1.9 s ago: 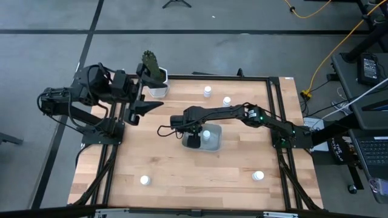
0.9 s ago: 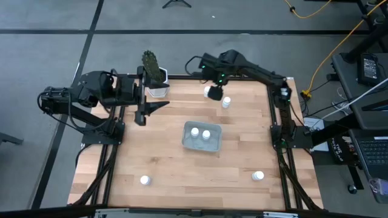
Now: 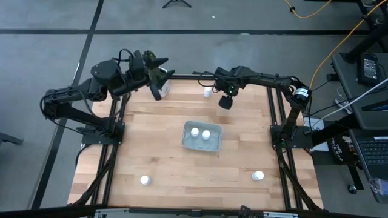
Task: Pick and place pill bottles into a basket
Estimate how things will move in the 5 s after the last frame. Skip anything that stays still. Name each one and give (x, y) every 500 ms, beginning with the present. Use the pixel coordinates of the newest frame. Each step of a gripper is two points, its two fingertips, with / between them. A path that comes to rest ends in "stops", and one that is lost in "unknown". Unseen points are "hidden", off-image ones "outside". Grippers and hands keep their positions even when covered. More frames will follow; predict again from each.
robot's left gripper: (169, 59)/(175, 70) (176, 63)/(182, 74) (176, 63)/(182, 73) (176, 62)/(182, 73) (177, 63)/(182, 74) (153, 45)/(162, 55) (151, 53)/(158, 64) (158, 61)/(163, 72) (158, 62)/(164, 74) (162, 63)/(167, 75) (165, 63)/(170, 75)
robot's right gripper: (226, 101)/(230, 93) (225, 102)/(230, 92) (226, 106)/(230, 99) (224, 104)/(227, 100) (227, 108)/(229, 103) (216, 110)/(218, 104) (217, 137)/(217, 131) (214, 143)/(215, 137) (216, 139)/(217, 134) (216, 135)/(218, 130) (215, 135)/(218, 128)

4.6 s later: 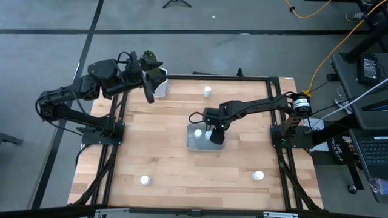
white pill bottle: (207, 92) (207, 92) (207, 92) (207, 92) (207, 92) (207, 92) hidden hidden hidden hidden (209, 125)
robot's left gripper: (163, 64)/(169, 75) (165, 63)/(170, 75) (165, 63)/(170, 75) (162, 58)/(168, 70) (160, 54)/(168, 64) (159, 52)/(167, 63) (159, 52)/(167, 63) (159, 53)/(167, 63) (159, 53)/(167, 63) (145, 52)/(154, 62) (145, 62)/(153, 73)
robot's right gripper: (216, 135)/(218, 129) (215, 134)/(217, 127) (210, 120)/(215, 109) (210, 90)/(216, 80) (207, 86)/(213, 75) (206, 88)/(212, 77) (204, 94)/(210, 84) (206, 95)/(210, 87) (207, 95)/(209, 91) (209, 97)/(211, 92) (213, 113)/(213, 107)

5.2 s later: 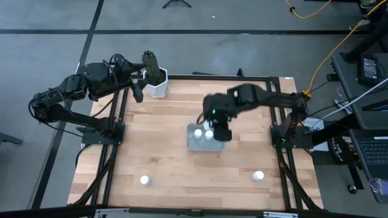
white pill bottle: (209, 125) hidden hidden hidden (217, 141) (215, 140) (215, 140) (215, 140) hidden (216, 140) hidden
robot's left gripper: (148, 65)/(155, 76) (151, 69)/(156, 80) (153, 78)/(157, 90) (152, 78)/(157, 90) (154, 79)/(159, 90) (157, 80)/(162, 92) (157, 80)/(162, 92) (158, 82)/(162, 93) (163, 100)/(163, 113) (155, 136)/(147, 146) (146, 130)/(144, 142)
robot's right gripper: (213, 125)/(213, 119) (211, 143)/(211, 136) (212, 141)/(212, 134) (222, 141)/(223, 135) (220, 143)/(221, 137) (218, 142)/(218, 136) (218, 144)/(219, 137) (215, 143)/(217, 133) (209, 134)/(211, 122) (209, 129)/(210, 116) (208, 128)/(209, 116)

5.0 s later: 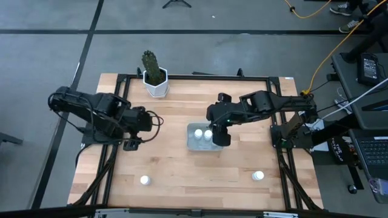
white pill bottle: (145, 180) (145, 180) (145, 180) (145, 180) (145, 180) hidden hidden hidden hidden (192, 137) (195, 140)
robot's left gripper: (146, 130)/(144, 142) (143, 143)/(145, 159) (136, 167)/(140, 184) (138, 169)/(144, 185) (142, 173)/(148, 187) (146, 174)/(152, 188) (147, 179)/(150, 185) (163, 174)/(165, 181) (185, 143)/(185, 150) (190, 133)/(189, 139) (195, 137)/(193, 143)
robot's right gripper: (208, 128)/(209, 116) (217, 130)/(218, 118) (233, 123)/(233, 111) (235, 128)/(236, 117) (233, 134)/(233, 123) (233, 135)/(232, 124) (233, 135)/(232, 124) (233, 136)/(232, 125) (234, 136)/(233, 125) (237, 136)/(236, 125) (241, 132)/(240, 121)

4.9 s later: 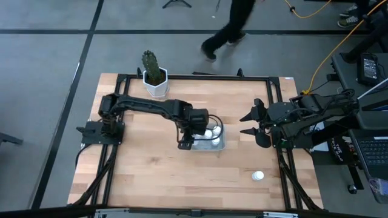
white pill bottle: (258, 176) (258, 176) (258, 176) (258, 176) (258, 176) (258, 176) (258, 176) (258, 176) (257, 176) (256, 175) (251, 168)
robot's left gripper: (194, 136)/(193, 142) (194, 140)/(192, 146) (194, 138)/(193, 148) (192, 136)/(190, 148) (189, 128)/(188, 142) (197, 123)/(197, 137) (201, 127)/(202, 141) (200, 133)/(201, 147) (200, 133)/(201, 147) (200, 133)/(201, 147) (197, 133)/(197, 147)
robot's right gripper: (240, 132)/(240, 122) (241, 132)/(241, 121) (241, 132)/(241, 121) (248, 139)/(247, 128) (266, 163)/(267, 155) (264, 179)/(272, 168) (257, 182)/(269, 170) (259, 183)/(269, 172) (253, 183)/(262, 172) (257, 182)/(262, 176) (256, 175)/(259, 171)

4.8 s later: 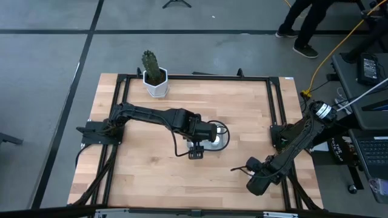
white pill bottle: (256, 175) (251, 166) (242, 157) (229, 150) (218, 147) (207, 144) stops
robot's left gripper: (200, 133)/(201, 147) (196, 131)/(196, 146) (200, 115)/(203, 129) (185, 82)/(192, 96) (184, 82)/(191, 96) (184, 83)/(191, 98) (184, 83)/(191, 98) (184, 83)/(191, 98) (185, 87)/(191, 102) (182, 89)/(187, 104) (161, 74)/(167, 91)
robot's right gripper: (257, 181)/(260, 177) (256, 171)/(259, 167) (249, 165)/(252, 160) (228, 151)/(229, 146) (213, 148)/(213, 142) (213, 147)/(212, 142) (212, 145)/(212, 140) (213, 147)/(212, 138) (215, 146)/(214, 137) (219, 147)/(219, 137) (223, 146)/(223, 135)

